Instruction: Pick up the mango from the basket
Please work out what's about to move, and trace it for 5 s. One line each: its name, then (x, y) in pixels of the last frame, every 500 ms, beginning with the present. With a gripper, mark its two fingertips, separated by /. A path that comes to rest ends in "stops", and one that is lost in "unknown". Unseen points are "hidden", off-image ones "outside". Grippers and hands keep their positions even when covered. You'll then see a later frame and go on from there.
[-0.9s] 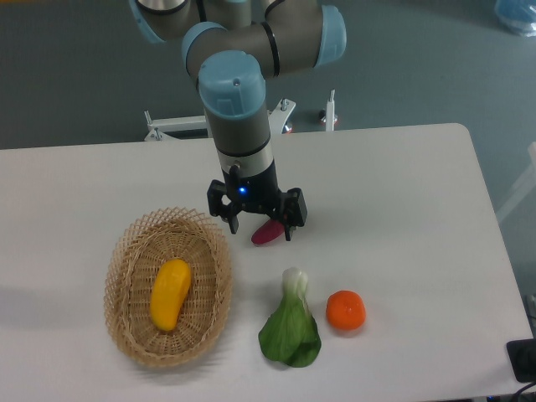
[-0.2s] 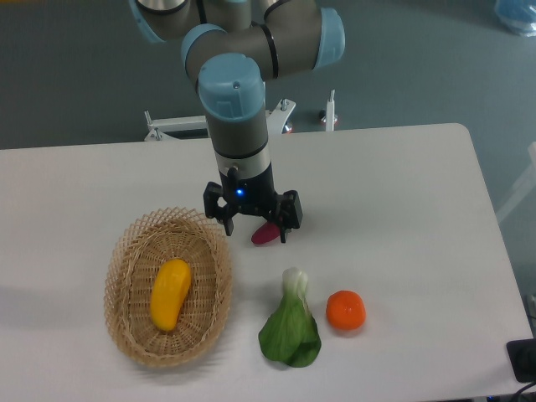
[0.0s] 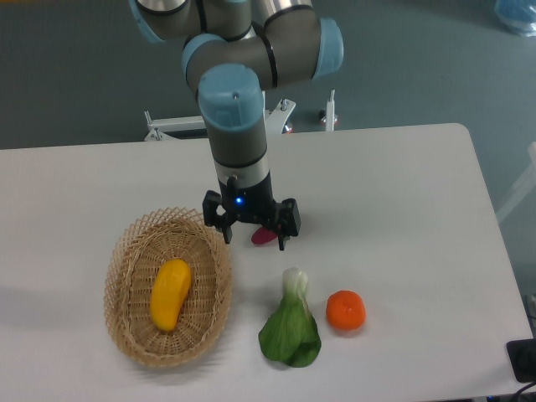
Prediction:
yellow mango: (170, 294) (170, 294) (170, 294) (170, 294) (169, 295) (171, 295) (222, 285) (311, 259) (352, 241) (388, 225) (388, 225)
gripper: (281, 244)/(231, 238) (257, 254)/(208, 250) (196, 272)/(150, 263) (191, 282)/(147, 273) (193, 286)/(154, 278) (188, 286)/(160, 281) (227, 276)/(196, 273) (337, 244)/(306, 241) (404, 221)/(373, 215) stops

